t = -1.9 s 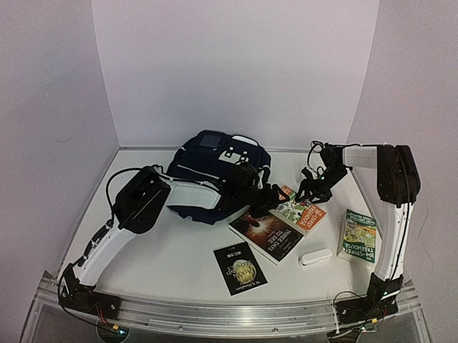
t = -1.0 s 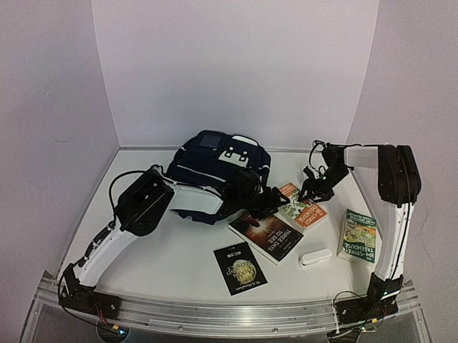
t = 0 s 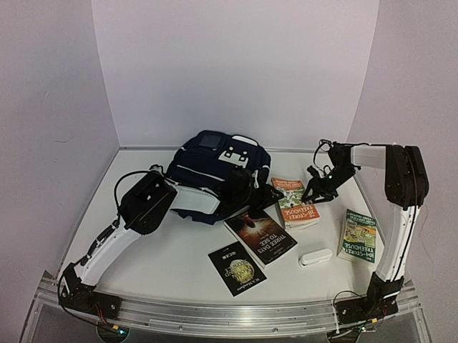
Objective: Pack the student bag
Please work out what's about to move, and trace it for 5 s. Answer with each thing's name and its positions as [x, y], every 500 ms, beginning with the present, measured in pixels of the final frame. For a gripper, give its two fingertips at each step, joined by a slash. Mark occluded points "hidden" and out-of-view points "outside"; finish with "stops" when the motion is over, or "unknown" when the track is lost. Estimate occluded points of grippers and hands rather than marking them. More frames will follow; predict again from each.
orange 78-Storey Treehouse book: [295, 203] [296, 199] [299, 201] [298, 181] [298, 180] [298, 181] [282, 165] [263, 147] [242, 138] [207, 140] [149, 140]
left gripper: [285, 196]/[282, 202] [287, 192]/[285, 195] [289, 193]/[288, 196] [287, 172]/[286, 175] [285, 168]/[284, 172] [284, 166]/[282, 170] [272, 160]/[270, 164] [259, 153]/[257, 158] [241, 153]/[240, 158] [209, 158]/[207, 164] [155, 154]/[153, 161]
right gripper: [301, 201]/[311, 203] [300, 199]/[311, 203] [305, 169]/[316, 177] [312, 161]/[322, 168] [310, 162]/[317, 168] [307, 165]/[311, 169] [293, 150]/[296, 154] [278, 133]/[281, 138] [265, 125]/[270, 132] [250, 134]/[258, 146] [221, 163]/[228, 171]

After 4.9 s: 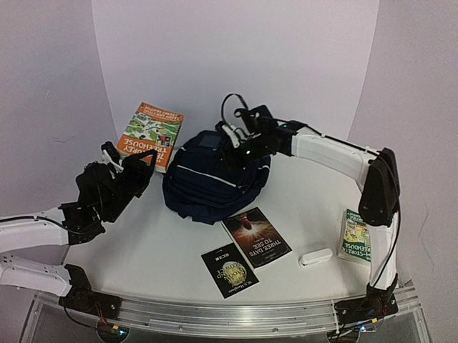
orange 78-Storey Treehouse book: [150, 136] [144, 153] [139, 170] [144, 188] [158, 202] [181, 193] [196, 173] [200, 172] stops
left gripper: [156, 151]/[155, 158] [150, 168]/[149, 174] [143, 185]/[143, 191] [145, 202]/[144, 208] [157, 216]/[154, 221] [181, 204]/[178, 209] [198, 183]/[196, 189] [202, 177]/[199, 184] [202, 178]/[199, 184] [203, 176]/[199, 182] [203, 172]/[195, 192]
right gripper: [223, 160]/[230, 169] [214, 175]/[221, 183] [205, 190]/[211, 197] [201, 180]/[206, 185] [202, 159]/[206, 163] [205, 153]/[209, 157] stops

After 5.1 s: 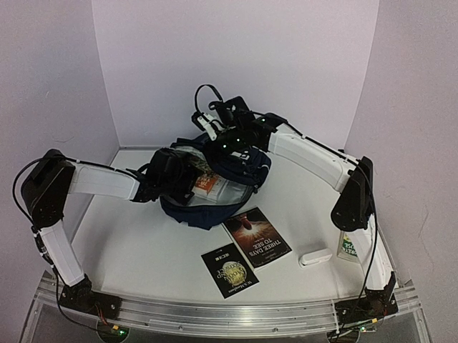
green 104-Storey Treehouse book: [358, 237] [358, 237] [358, 237] [358, 237] [358, 237] [358, 237] [358, 237] [358, 237] [357, 237] [356, 236] [339, 222]
left gripper: [203, 171]/[194, 194] [192, 160]/[195, 188] [189, 157]/[195, 186] [199, 175]/[198, 182] [200, 180]/[196, 187] [184, 185]/[181, 190] [199, 172]/[197, 177] [206, 169]/[203, 174] [208, 170]/[206, 175] stops
right gripper: [204, 152]/[208, 156] [205, 152]/[209, 156] [205, 153]/[210, 157] [206, 156]/[210, 160] [207, 157]/[211, 161] [205, 178]/[213, 183] [261, 165]/[267, 168] [307, 191]/[313, 197] [348, 233]/[354, 244] [364, 252]/[370, 265] [344, 234]/[349, 248]

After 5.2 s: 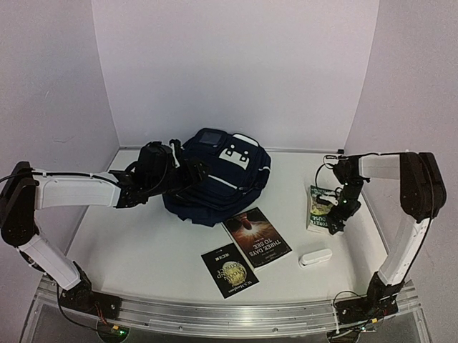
green 104-Storey Treehouse book: [325, 210] [308, 199] [308, 199] [293, 203] [290, 204] [290, 204] [289, 196] [288, 181] [286, 167] [283, 157] [284, 155]
left gripper: [210, 169]/[208, 174] [235, 160]/[235, 174] [268, 171]/[278, 186] [268, 179]/[278, 196] [273, 196]/[273, 208] [279, 202]/[273, 212] [280, 193]/[274, 203] [276, 179]/[272, 186] [273, 165]/[270, 170] [272, 155]/[270, 159] [272, 152]/[269, 156]
right gripper: [329, 219]/[333, 234] [311, 200]/[311, 217] [316, 202]/[334, 198] [297, 207]/[315, 206] [293, 208]/[311, 207] [292, 208]/[310, 208] [294, 198]/[310, 201] [295, 182]/[309, 190] [297, 166]/[307, 179] [297, 154]/[305, 169] [292, 145]/[301, 160]

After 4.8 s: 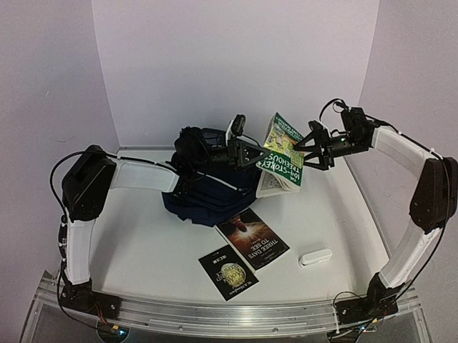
green 104-Storey Treehouse book: [282, 154] [288, 156] [288, 157] [286, 155] [285, 143] [283, 138] [279, 138] [271, 145] [253, 151] [185, 136] [139, 164]
left gripper: [271, 152]/[269, 156] [272, 153]/[270, 157] [265, 157]/[263, 164] [258, 145]/[251, 159] [244, 148]/[251, 159] [256, 158]/[262, 167] [267, 159]/[268, 168] [268, 153]/[264, 164] [248, 162]/[245, 172] [188, 146]/[185, 156] [143, 173]/[142, 182]
right gripper: [293, 148]/[303, 164] [290, 140]/[299, 154] [292, 135]/[296, 145] [291, 131]/[296, 140] [292, 119]/[296, 128] [291, 115]/[295, 124] [288, 116]/[292, 125] [284, 122]/[290, 133] [283, 123]/[290, 140] [260, 136]/[276, 141] [205, 177]/[215, 186]

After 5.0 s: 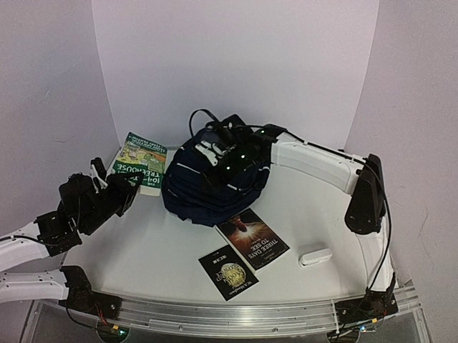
green 104-Storey Treehouse book: [139, 164] [136, 173] [137, 182] [153, 193] [173, 190] [195, 170] [202, 163] [205, 160] [207, 162] [210, 168] [215, 164]
left gripper: [143, 173]/[142, 182] [141, 182]/[139, 190] [141, 191]/[138, 199] [152, 203]/[149, 210] [171, 201]/[167, 208] [194, 176]/[191, 184] [201, 170]/[199, 179] [205, 168]/[205, 178] [209, 164]/[209, 180] [207, 166]/[203, 191] [210, 170]/[209, 184]
right gripper: [205, 177]/[215, 186] [194, 196]/[208, 207] [195, 203]/[205, 211] [203, 174]/[208, 179] [206, 152]/[211, 156] [207, 149]/[212, 153] [208, 149]/[213, 153] [208, 152]/[213, 156] [207, 156]/[212, 160] stops

